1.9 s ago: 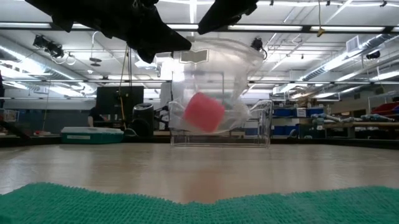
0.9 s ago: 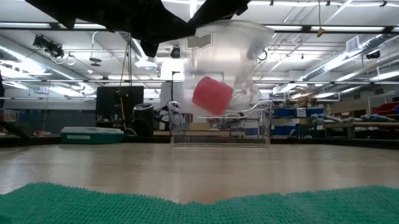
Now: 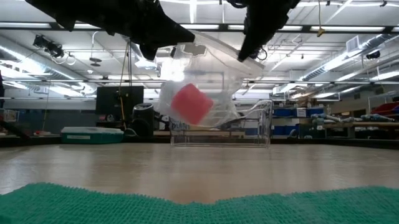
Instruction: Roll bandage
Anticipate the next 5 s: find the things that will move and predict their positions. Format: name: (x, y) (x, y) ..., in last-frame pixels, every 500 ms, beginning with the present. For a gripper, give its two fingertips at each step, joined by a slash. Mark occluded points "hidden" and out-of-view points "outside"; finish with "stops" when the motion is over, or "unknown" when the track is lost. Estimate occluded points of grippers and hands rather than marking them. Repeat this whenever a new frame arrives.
pink bandage roll: (191, 104) (190, 105) (198, 105) (213, 96) (217, 110) (218, 129) (215, 134) (212, 134) stops
clear zip bag: (205, 79) (205, 80) (209, 78) (223, 74) (225, 92) (224, 114) (221, 123) (218, 124) (217, 125) (217, 126) (217, 128)
clear plastic bin: (220, 125) (220, 125) (220, 125) (220, 125) (220, 125) (220, 125) (218, 125) (214, 125) stops
robot's left gripper: (193, 38)/(193, 38) (193, 39)/(193, 39) (193, 39)/(193, 38) (202, 37)/(202, 37) (203, 49)/(203, 49) (214, 84)/(215, 84) (202, 114)/(203, 113) (198, 114)/(200, 112) (198, 83)/(199, 80) (200, 55)/(199, 53) (183, 64)/(184, 62)
robot's right gripper: (240, 60)/(240, 60) (253, 66)/(253, 66) (253, 66)/(252, 67) (247, 47)/(247, 51) (238, 53)/(242, 54) (239, 60)/(243, 61) (236, 62)/(241, 63) (234, 62)/(238, 64) (224, 75)/(227, 77) (212, 105)/(215, 105) (216, 131)/(216, 129)

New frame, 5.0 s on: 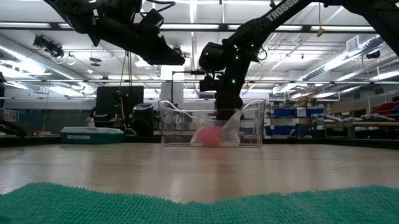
robot's left gripper: (183, 64)/(184, 62) (183, 62)/(185, 59) (186, 46)/(186, 42) (145, 52)/(146, 48) (135, 62)/(137, 61) (123, 82)/(120, 82) (111, 99)/(103, 96) (97, 109)/(88, 106) (99, 108)/(91, 106) (99, 108)/(91, 106) (101, 85)/(93, 81)
robot's right gripper: (216, 131)/(216, 129) (220, 127)/(220, 127) (213, 87)/(213, 89) (244, 64)/(245, 66) (282, 80)/(283, 81) (298, 91)/(297, 92) (313, 83)/(309, 84) (331, 98)/(325, 101) (322, 59)/(317, 67) (320, 45)/(314, 54) (329, 107)/(323, 110)

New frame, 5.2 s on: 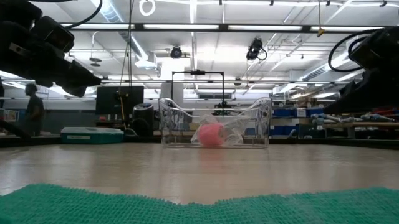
robot's left gripper: (99, 82)/(91, 77) (96, 83)/(88, 78) (96, 73)/(88, 67) (96, 67)/(88, 61) (96, 67)/(88, 61) (96, 67)/(88, 61) (98, 56)/(90, 49) (96, 50)/(88, 42) stops
robot's right gripper: (329, 110)/(324, 112) (339, 123)/(333, 123) (322, 88)/(318, 91) (309, 75)/(308, 80) (307, 66)/(308, 70) (307, 69)/(309, 73) stops

